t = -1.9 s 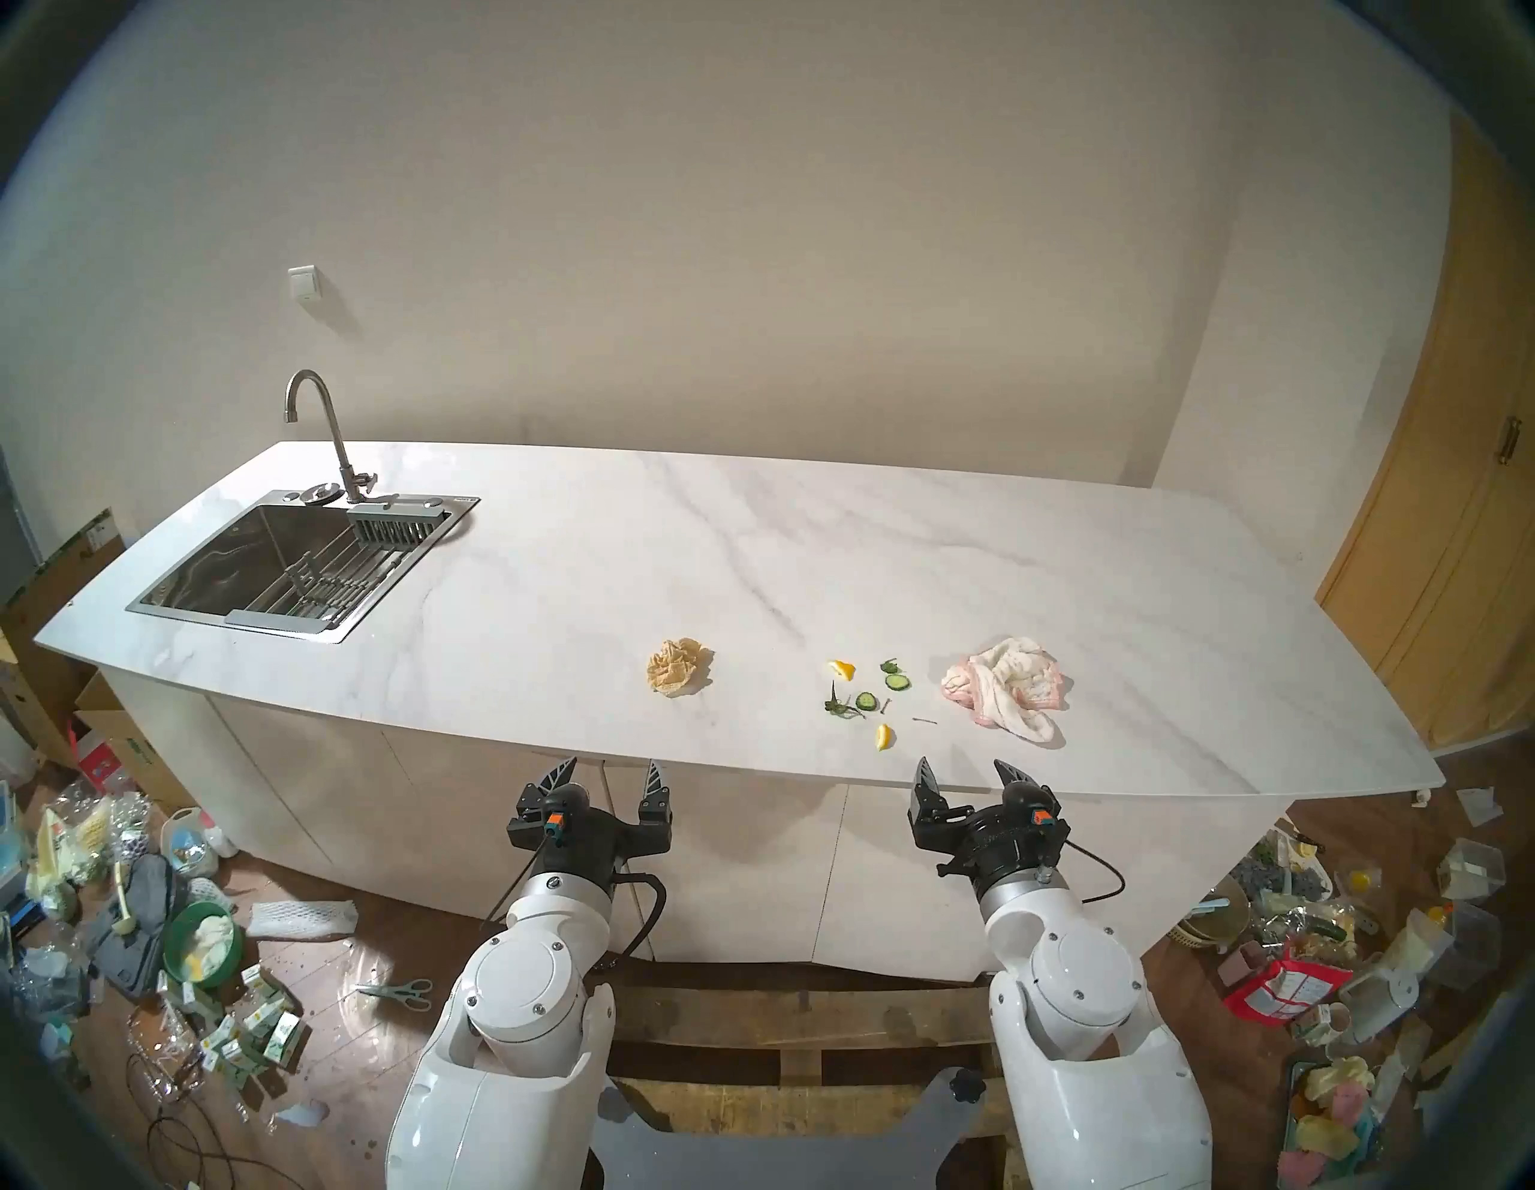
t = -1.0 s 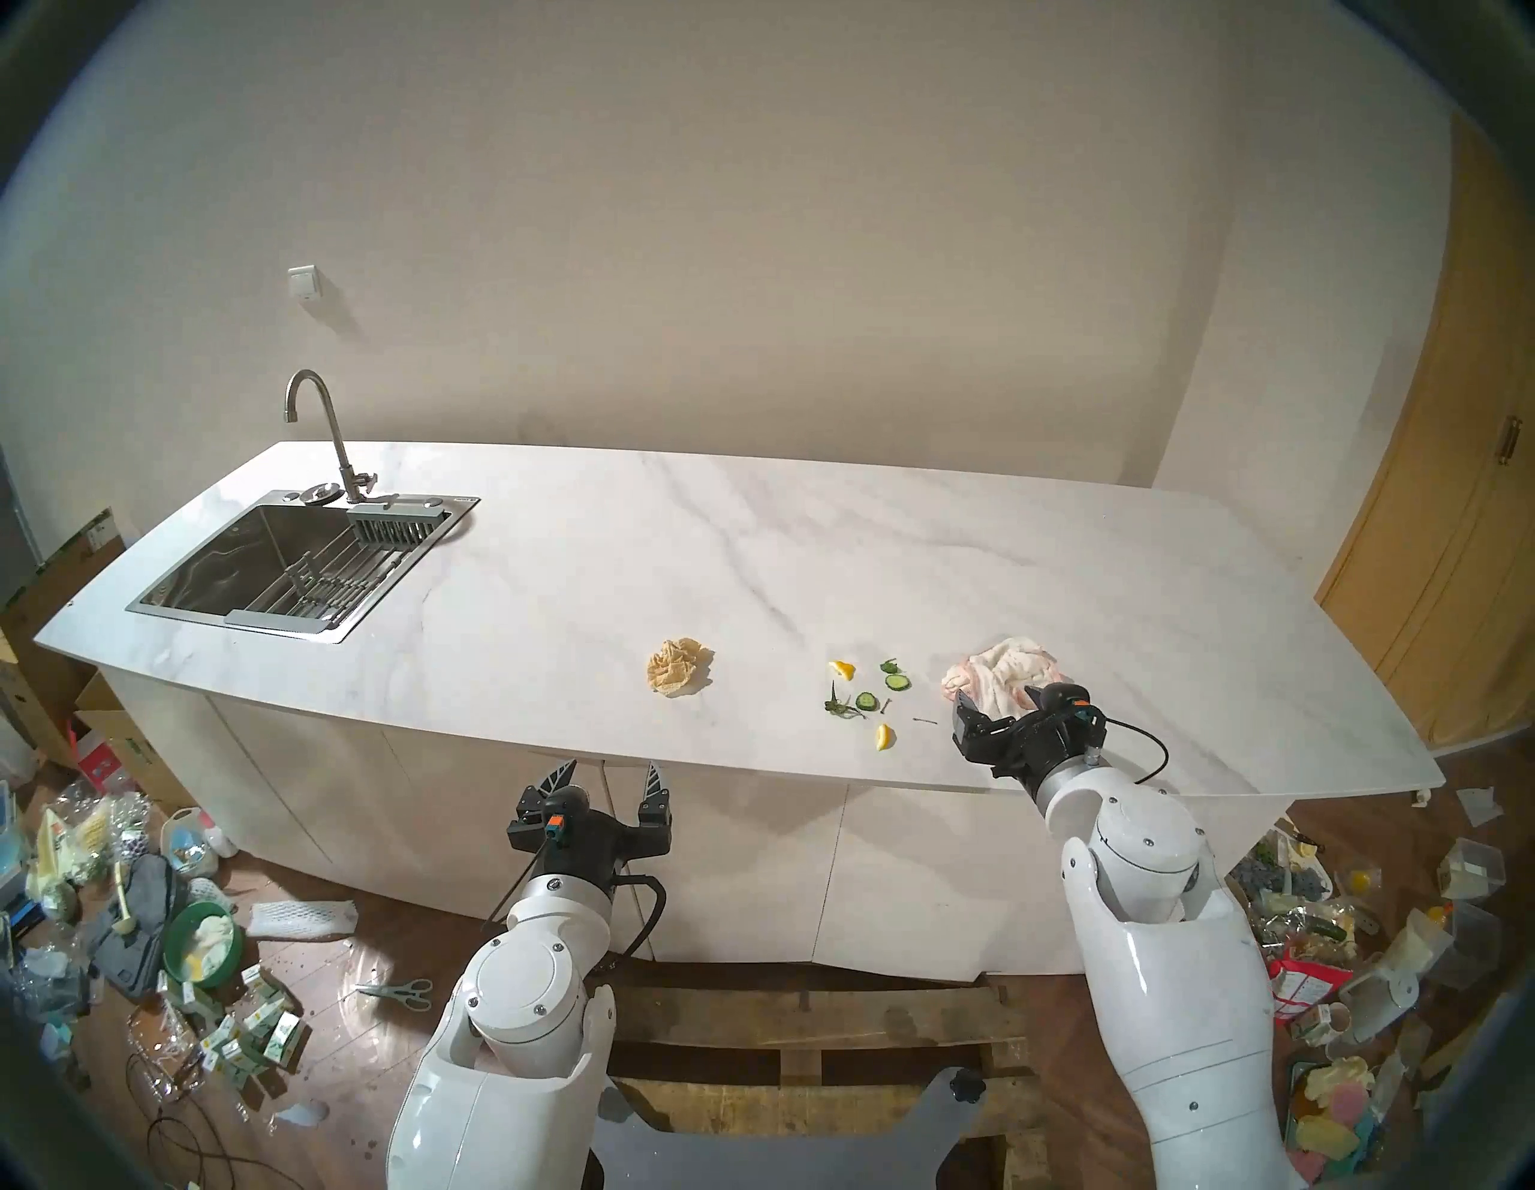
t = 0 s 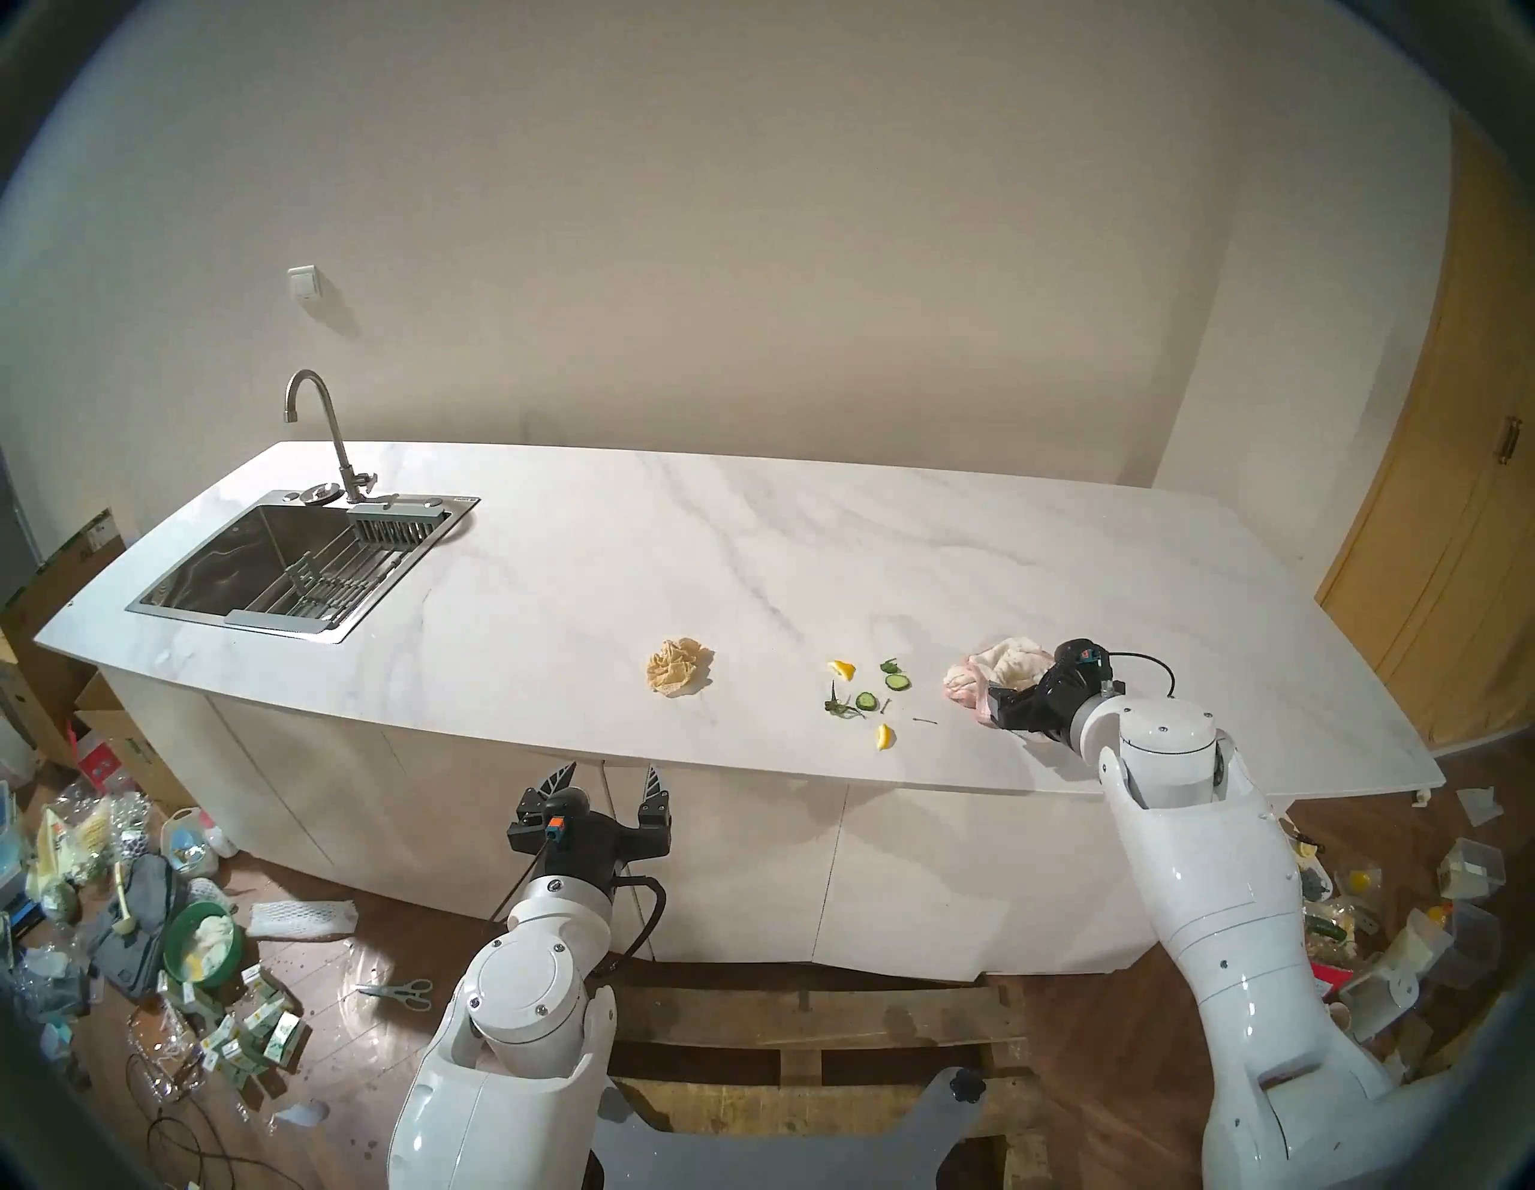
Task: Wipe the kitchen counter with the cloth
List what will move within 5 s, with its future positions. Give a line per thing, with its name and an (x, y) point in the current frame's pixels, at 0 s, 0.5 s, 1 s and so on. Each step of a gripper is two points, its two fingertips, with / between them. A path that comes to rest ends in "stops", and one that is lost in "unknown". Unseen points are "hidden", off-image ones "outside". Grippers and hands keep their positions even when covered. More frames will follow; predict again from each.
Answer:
pink and white cloth: (1005, 686) (1000, 679) (1005, 680) (1017, 687) (1016, 722) (976, 735) (907, 731) (834, 724) (763, 718) (698, 713) (731, 697)
lemon wedge: (885, 737) (885, 737) (885, 737) (885, 737) (885, 737) (885, 737) hidden hidden hidden hidden (681, 698)
cucumber slice: (866, 701) (866, 701) (866, 701) (866, 701) (866, 701) (866, 701) (856, 696) (844, 690) (837, 686) (837, 686) hidden
robot's right gripper: (1045, 678)/(988, 690) (1014, 683)/(974, 693) (986, 680)/(982, 682) (1017, 701)/(1015, 703) (1019, 738)/(1018, 740) (976, 754)/(975, 757) (925, 744)/(923, 747) (838, 744)/(836, 746) (770, 735)/(768, 737) (707, 727)/(705, 729) (747, 692)/(745, 694)

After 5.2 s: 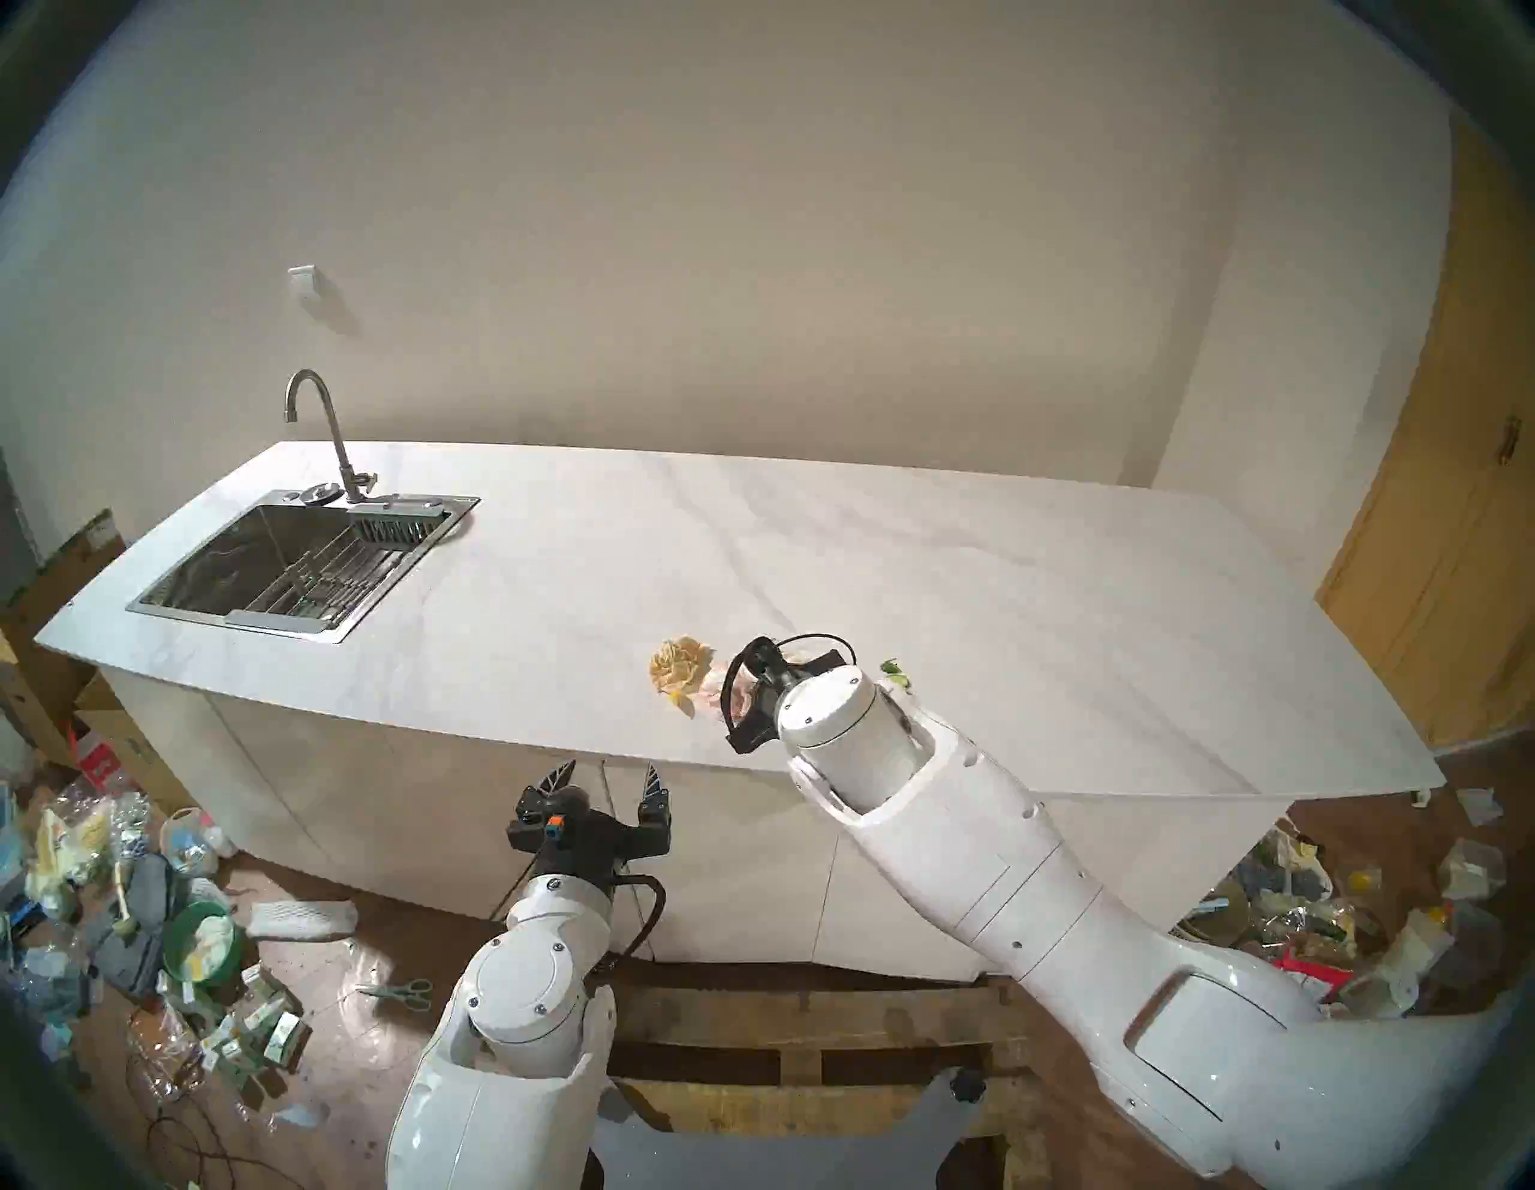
pink and white cloth: (744, 691) (751, 673) (775, 624) (854, 608) (952, 625) (971, 650) (960, 655) (961, 659) (964, 663) stops
robot's right gripper: (758, 692)/(756, 693) (754, 657)/(752, 659) (777, 605)/(775, 607) (861, 580)/(858, 582) (967, 603)/(965, 604) (977, 639)/(977, 641) (950, 665)/(949, 667) (944, 675)/(944, 677) (955, 695)/(956, 697) (957, 685)/(957, 688) (953, 649)/(941, 707)

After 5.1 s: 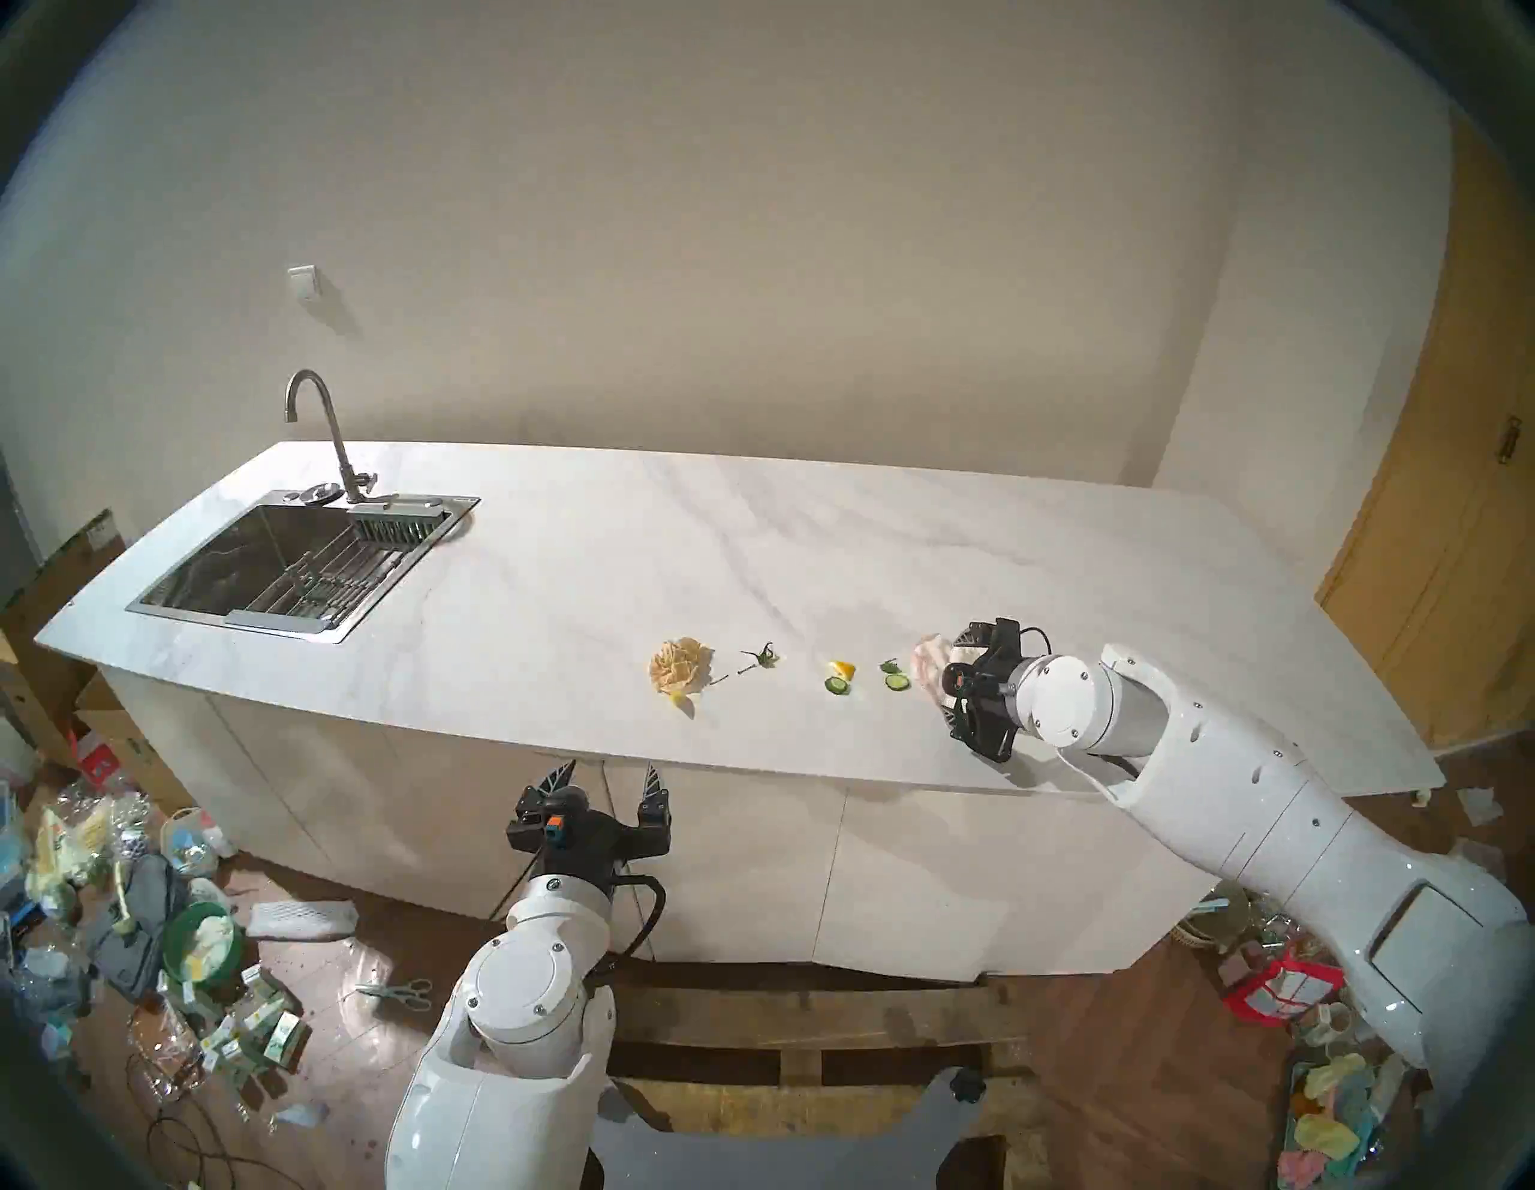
pink and white cloth: (962, 674) (965, 680) (968, 681) (969, 681) (968, 681) (957, 681) (919, 680) (881, 680) (828, 682) (767, 687) (764, 683)
lemon wedge: (842, 669) (842, 669) (842, 669) (842, 669) (842, 669) (839, 669) (826, 667) (814, 666) (806, 665) hidden hidden
cucumber slice: (837, 686) (837, 686) (837, 686) (837, 686) (837, 686) (835, 687) (827, 690) (818, 694) (791, 702) (744, 713) (722, 717)
robot's right gripper: (953, 653)/(943, 711) (995, 637)/(971, 692) (962, 668)/(924, 697) (962, 652)/(918, 673) (946, 677)/(930, 685) (940, 689)/(938, 690) (933, 691)/(932, 693) (874, 692)/(872, 693) (816, 692)/(814, 694) (736, 706)/(734, 709) (728, 685)/(726, 686)

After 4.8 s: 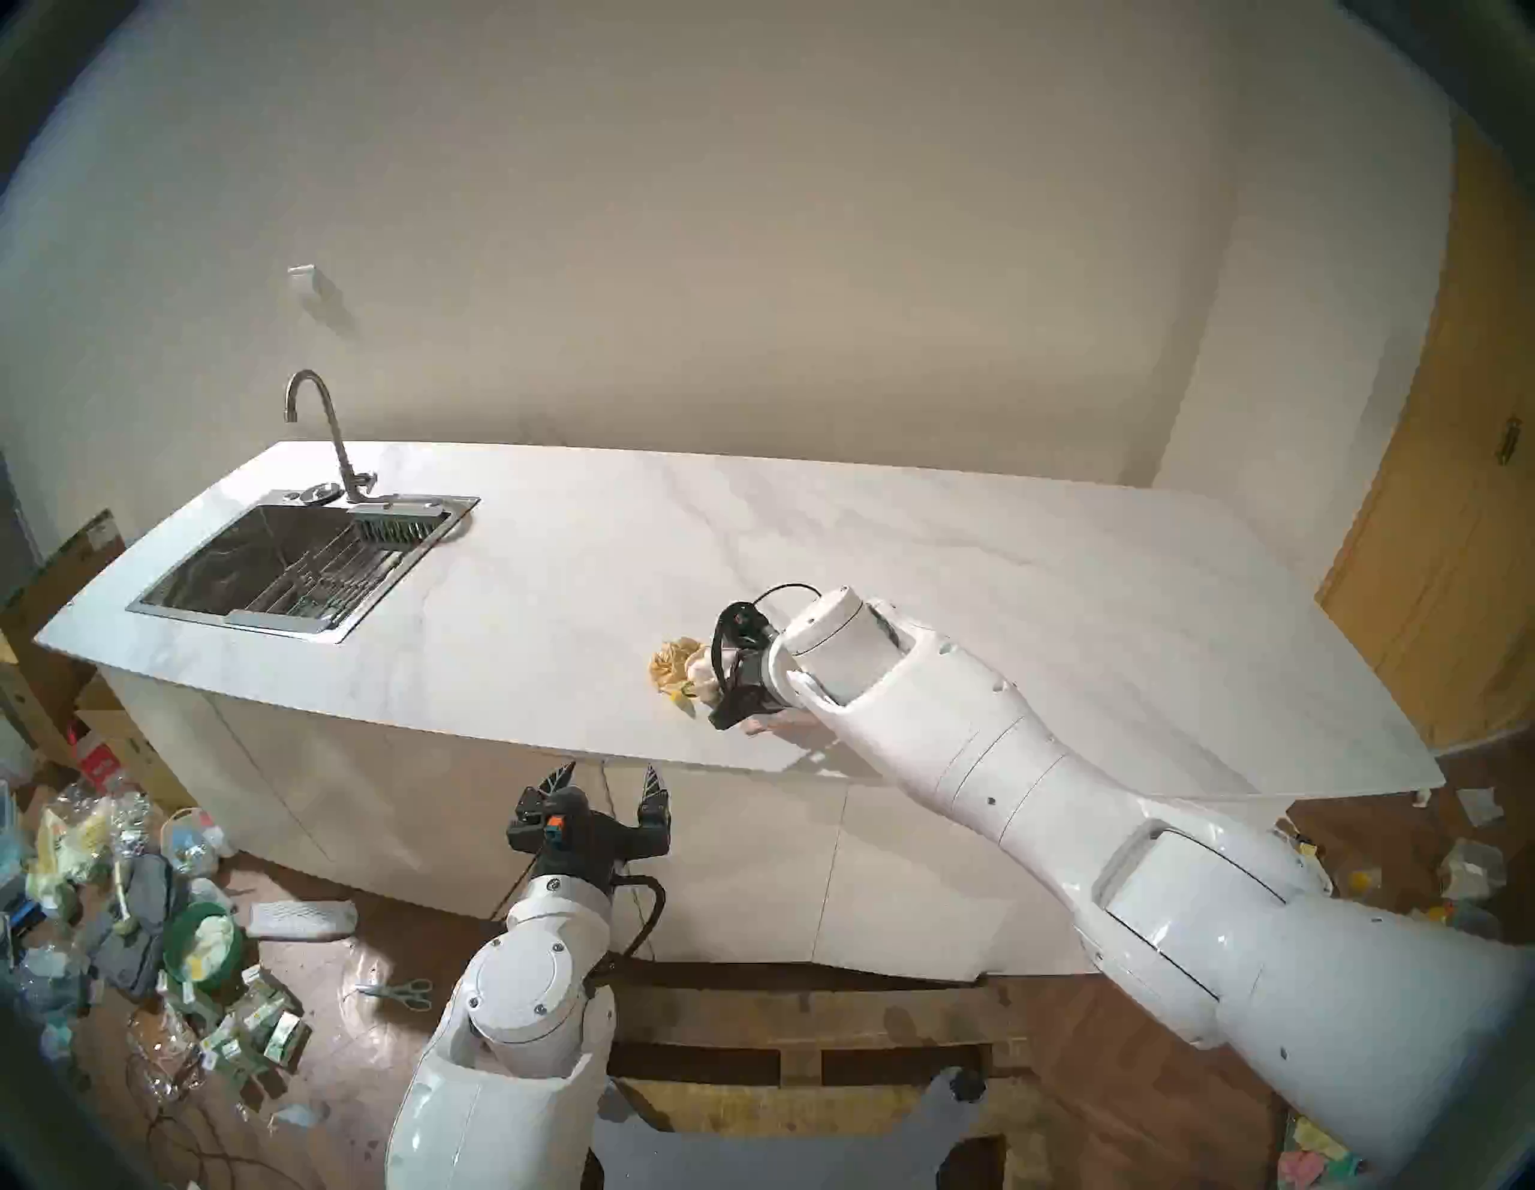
pink and white cloth: (746, 689) (791, 674) (838, 652) (872, 638) (857, 645) (815, 648) (806, 639) (806, 628) (806, 616) (842, 614) (825, 612)
lemon wedge: hidden hidden (796, 641) (796, 641) (794, 641) hidden hidden hidden (712, 641) stops
robot's right gripper: (723, 697)/(721, 699) (767, 671)/(765, 673) (829, 646)/(827, 648) (865, 623)/(864, 624) (838, 661)/(837, 662) (800, 654)/(799, 655) (733, 661)/(732, 663) (763, 636)/(762, 637) (792, 613)/(791, 615) (839, 610)/(838, 612) (829, 606)/(827, 608)

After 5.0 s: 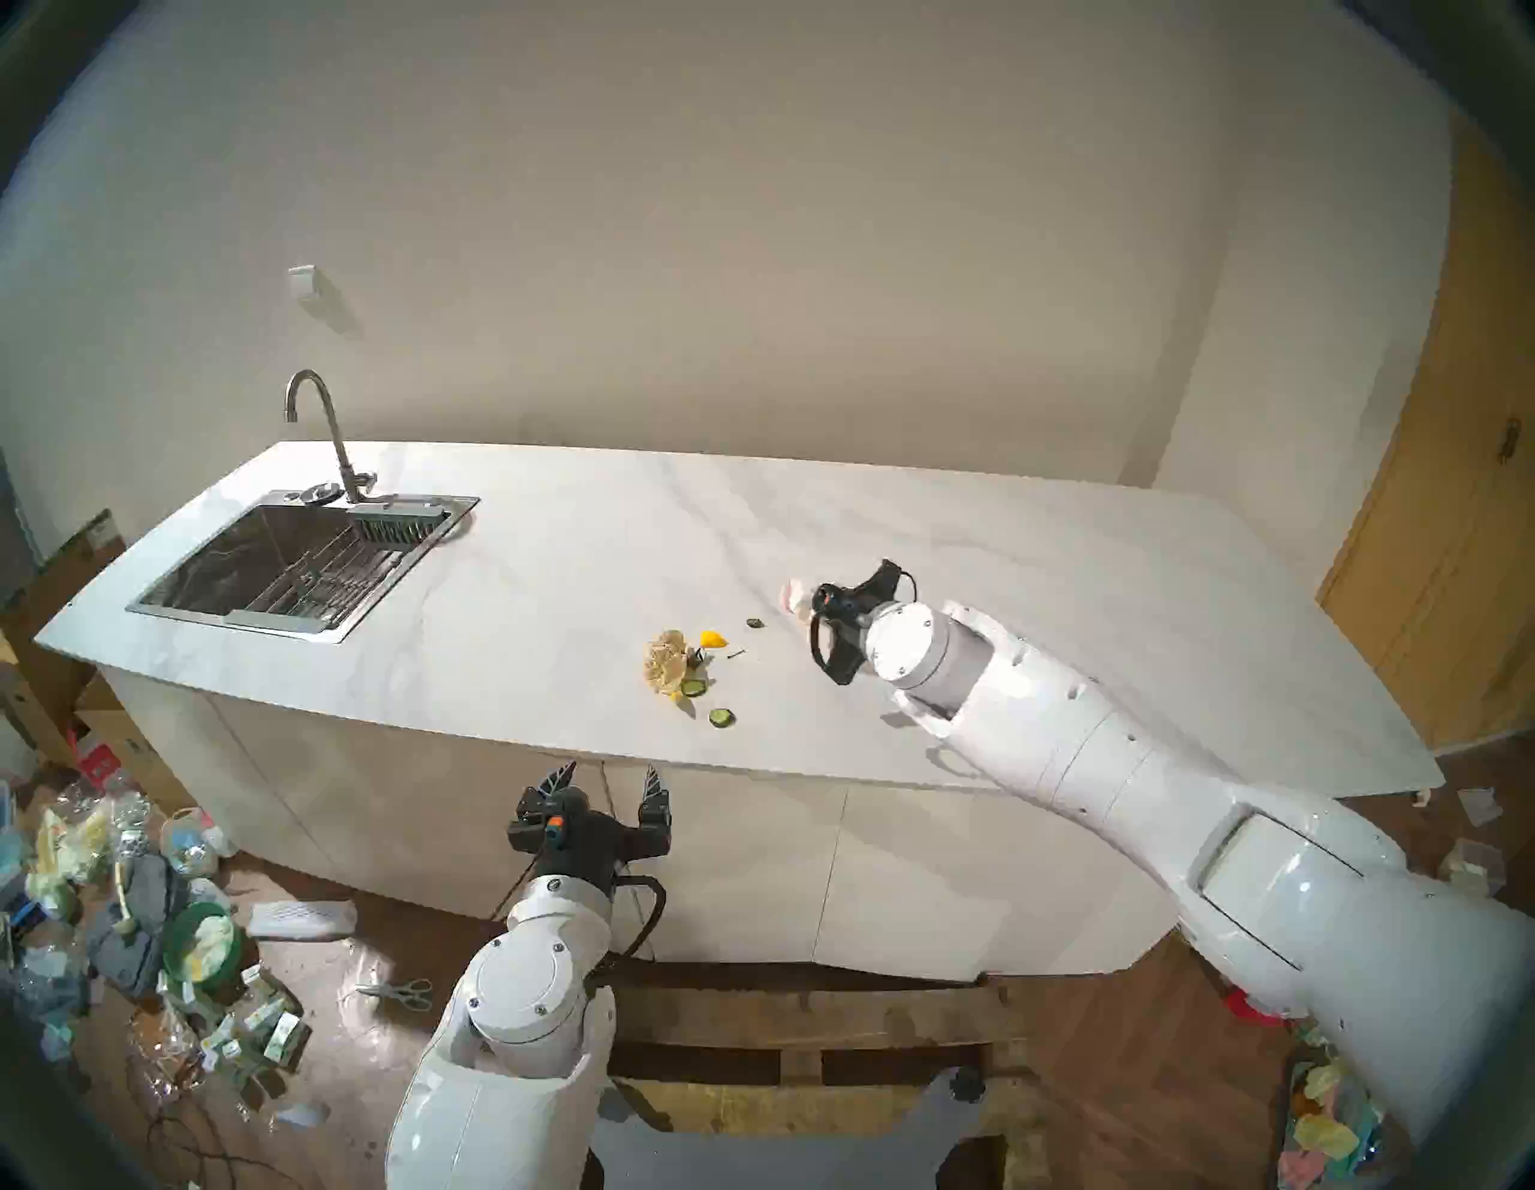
pink and white cloth: (825, 612) (772, 612) (754, 644) (753, 637) (768, 600) (787, 576) hidden hidden (758, 636) stops
robot's right gripper: (829, 606)/(827, 608) (772, 604)/(771, 607) (747, 652)/(746, 654) (735, 651)/(735, 653) (762, 577)/(762, 579) (789, 591)/(788, 593) (810, 604)/(809, 606) (791, 608)/(791, 610) (751, 627)/(751, 629) (756, 632)/(755, 634) (772, 645)/(772, 647)

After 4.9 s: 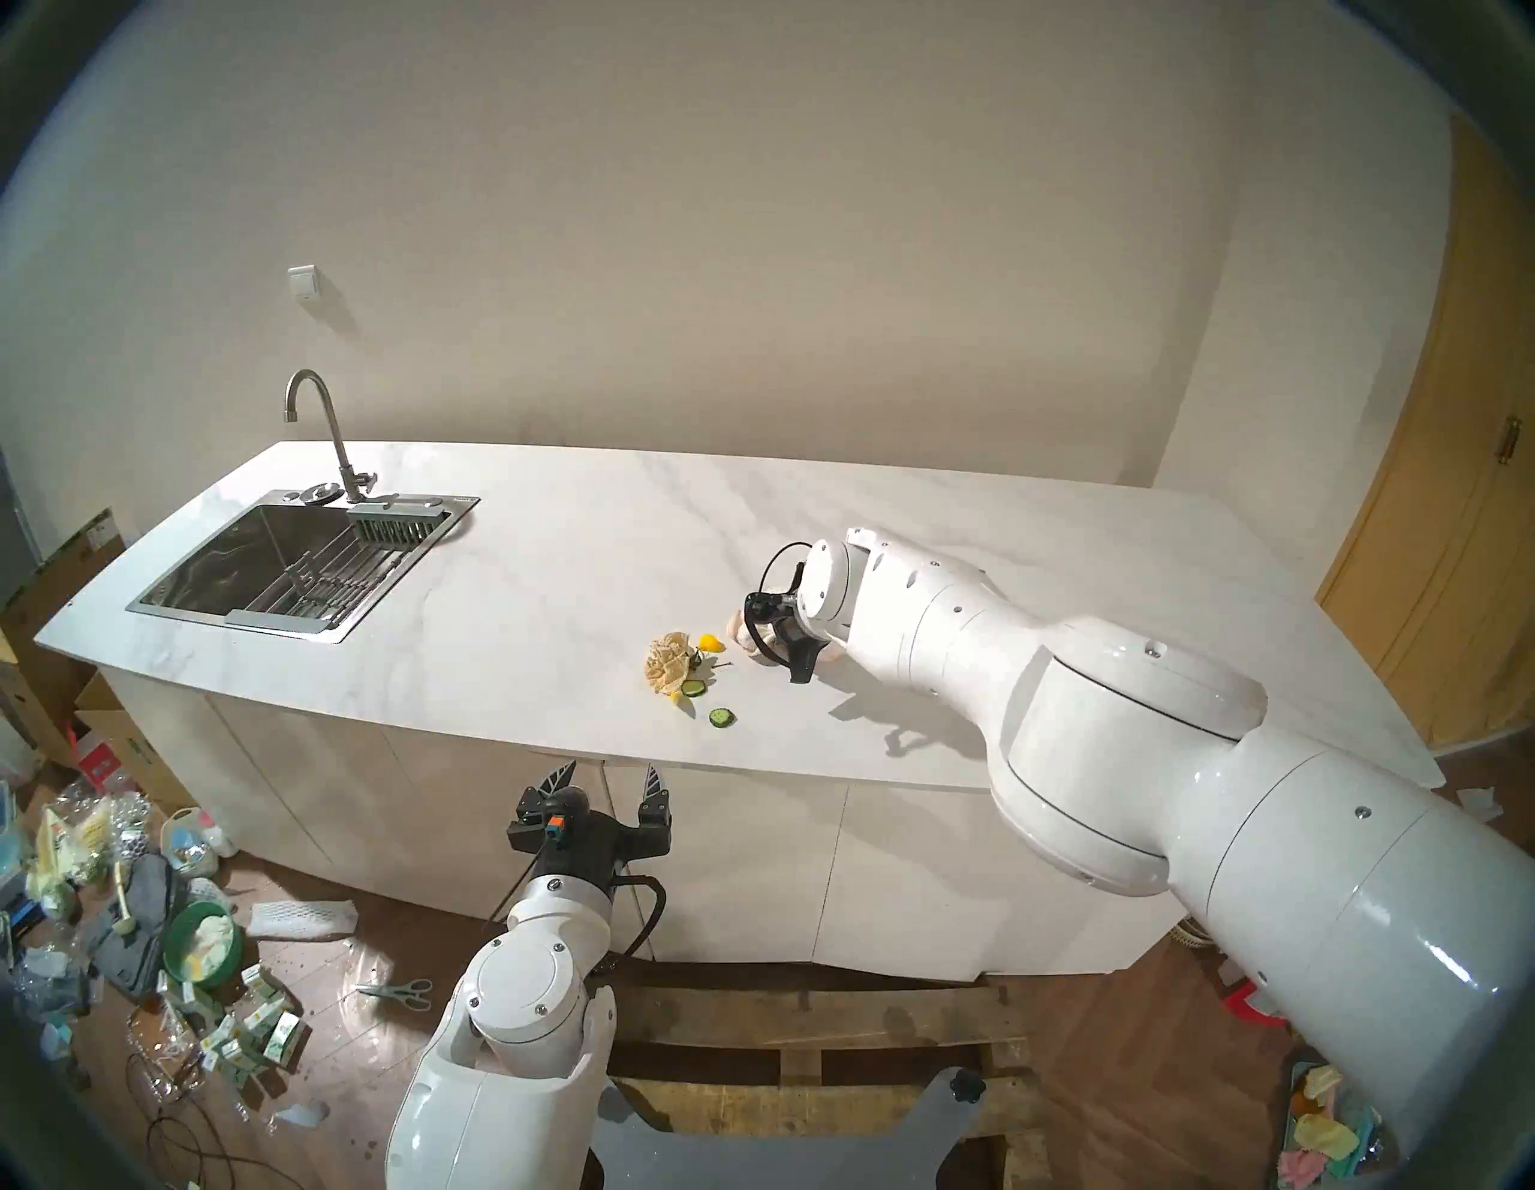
pink and white cloth: (772, 633) (758, 638) (760, 632) (771, 621) (784, 617) (784, 621) (762, 634) (746, 650) (758, 593) (770, 633) (772, 641)
robot's right gripper: (772, 642)/(772, 644) (747, 639)/(747, 641) (743, 646)/(744, 648) (762, 559)/(761, 561) (785, 606)/(785, 609) (789, 610)/(789, 612) (751, 627)/(752, 629) (740, 647)/(740, 649) (756, 583)/(756, 585) (768, 622)/(768, 624) (768, 637)/(768, 640)

